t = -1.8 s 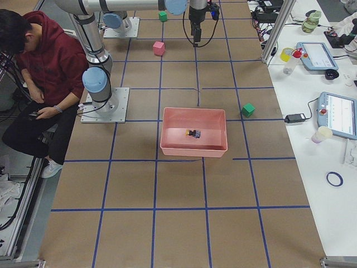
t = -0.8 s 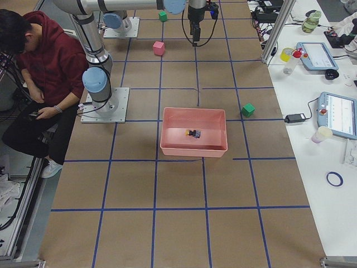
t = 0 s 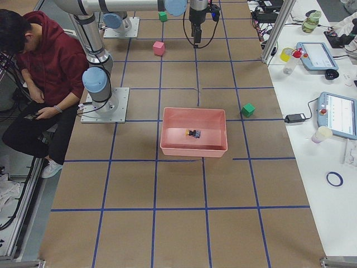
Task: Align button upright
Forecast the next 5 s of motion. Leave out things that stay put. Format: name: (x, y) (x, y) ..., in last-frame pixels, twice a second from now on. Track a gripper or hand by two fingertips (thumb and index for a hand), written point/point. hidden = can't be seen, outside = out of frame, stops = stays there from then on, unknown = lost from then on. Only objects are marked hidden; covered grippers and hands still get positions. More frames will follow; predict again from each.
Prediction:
robot's right gripper: (194, 37)/(196, 48) (197, 43)/(197, 55) (199, 49)/(198, 61) (201, 62)/(199, 74) (204, 77)/(202, 91) (208, 97)/(207, 111) (207, 112)/(207, 127) (203, 117)/(202, 132) (200, 119)/(198, 133) (196, 120)/(194, 134) (194, 123)/(192, 137)

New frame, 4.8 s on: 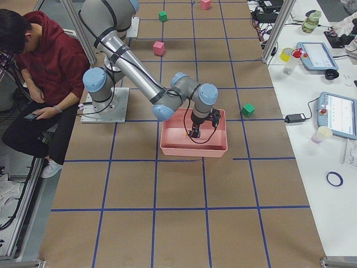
yellow-capped black push button: (193, 133) (193, 133) (193, 133) (195, 132) (200, 123) (208, 103) (214, 86) (216, 70) (218, 55) (215, 54) (212, 54)
robot's right gripper: (194, 122)/(192, 136) (192, 124)/(190, 138) (191, 126)/(189, 139) (191, 131)/(190, 136) (195, 126)/(194, 131) (204, 109)/(204, 114) (212, 76)/(212, 81) (216, 58)/(216, 61) (216, 55)/(216, 59) (213, 53)/(214, 56) (210, 54)/(211, 57)

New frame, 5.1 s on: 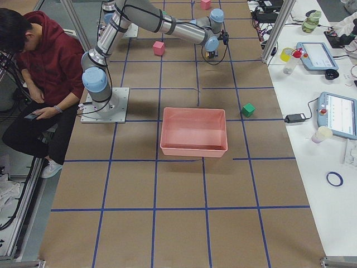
yellow-capped black push button: (211, 54) (211, 55) (211, 55) (211, 55) (211, 55) (211, 55) (211, 55) (210, 52) (209, 48) (208, 43) (205, 46)
robot's left gripper: outside outside (198, 8)/(197, 14) (200, 25)/(199, 31) (207, 37)/(207, 43) (211, 45)/(213, 51) (210, 50)/(211, 56) (211, 52)/(211, 57) (213, 50)/(213, 53) (210, 42)/(210, 45) (200, 43)/(201, 46)
robot's right gripper: (210, 54)/(210, 58) (209, 47)/(210, 56) (211, 45)/(212, 55) (206, 46)/(207, 57) (199, 41)/(200, 52) (196, 38)/(198, 49) (195, 39)/(197, 50) (195, 39)/(197, 50) (195, 40)/(197, 50) (195, 42)/(197, 52) (194, 43)/(196, 54)

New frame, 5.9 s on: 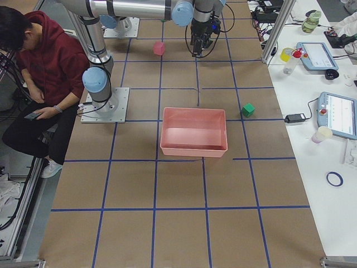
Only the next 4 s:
hand on the left: (44, 98)/(42, 103) (44, 98)/(42, 103) (44, 98)/(42, 103) (44, 98)/(43, 103) (41, 100)/(39, 107) (39, 102)/(35, 111) stops
robot's left gripper: (197, 50)/(200, 52) (195, 52)/(199, 54) (195, 52)/(199, 55) (197, 41)/(204, 47) (198, 18)/(200, 25) outside/(195, 3) outside outside outside
robot's right gripper: (192, 46)/(194, 56) (191, 49)/(192, 60) (189, 50)/(191, 61) (187, 50)/(189, 61) (186, 51)/(187, 62) (187, 51)/(188, 61) (194, 45)/(195, 55) (196, 44)/(198, 55) (197, 43)/(198, 53)

